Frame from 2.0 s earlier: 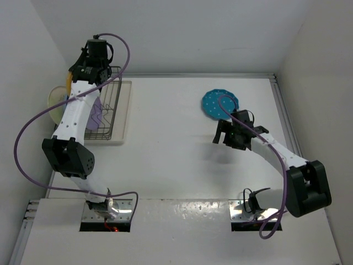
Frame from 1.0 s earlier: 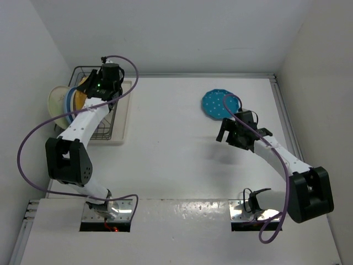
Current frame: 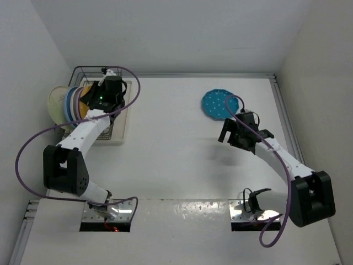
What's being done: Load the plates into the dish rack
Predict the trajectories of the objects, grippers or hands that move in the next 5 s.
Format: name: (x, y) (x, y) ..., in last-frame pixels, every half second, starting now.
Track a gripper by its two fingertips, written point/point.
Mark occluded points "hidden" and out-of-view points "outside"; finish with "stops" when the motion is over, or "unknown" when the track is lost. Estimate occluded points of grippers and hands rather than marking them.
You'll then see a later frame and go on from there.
teal dotted plate: (220, 104) (220, 104) (220, 104) (220, 104) (220, 104) (218, 98) (212, 113) (206, 125) (203, 124) (204, 130) (204, 133)
robot's left gripper: (82, 99)/(82, 99) (86, 105)/(88, 105) (79, 82)/(100, 88) (88, 85)/(108, 95) (91, 88)/(110, 98) (92, 86)/(111, 96) (123, 90)/(140, 104) (164, 111)/(175, 122) (180, 119)/(191, 126) (186, 125)/(190, 127) (189, 126)/(189, 126)
robot's right gripper: (220, 139)/(239, 145) (221, 139)/(239, 145) (227, 121)/(244, 129) (233, 101)/(247, 110) (236, 105)/(240, 109) (232, 107)/(232, 107) (229, 118)/(229, 118) (224, 128)/(224, 129) (220, 127)/(221, 127) (217, 127)/(217, 127) (218, 125)/(218, 125)

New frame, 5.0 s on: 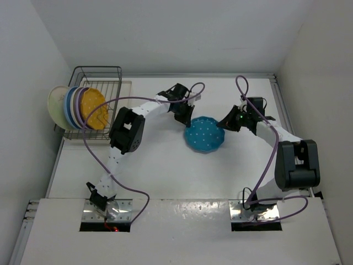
teal dotted plate: (205, 134) (186, 113) (154, 98) (121, 82) (91, 91) (98, 104) (102, 109) stops
robot's left gripper: (190, 126)/(190, 126) (176, 101)/(176, 101) (153, 87)/(153, 87) (96, 56)/(96, 56) (75, 76)/(75, 76) (87, 94)/(87, 94) (93, 102)/(93, 102) (81, 92)/(97, 101) (82, 132)/(101, 139) (93, 162)/(110, 172) (92, 162)/(109, 171)
robot's right gripper: (218, 124)/(218, 125) (227, 122)/(227, 122) (228, 127)/(229, 127) (228, 130)/(229, 130) (226, 133)/(227, 133) (226, 134)/(226, 135) (226, 134)/(226, 135) (225, 134)/(228, 136) (223, 128)/(238, 136) (226, 150)/(242, 157) (226, 154)/(242, 161)

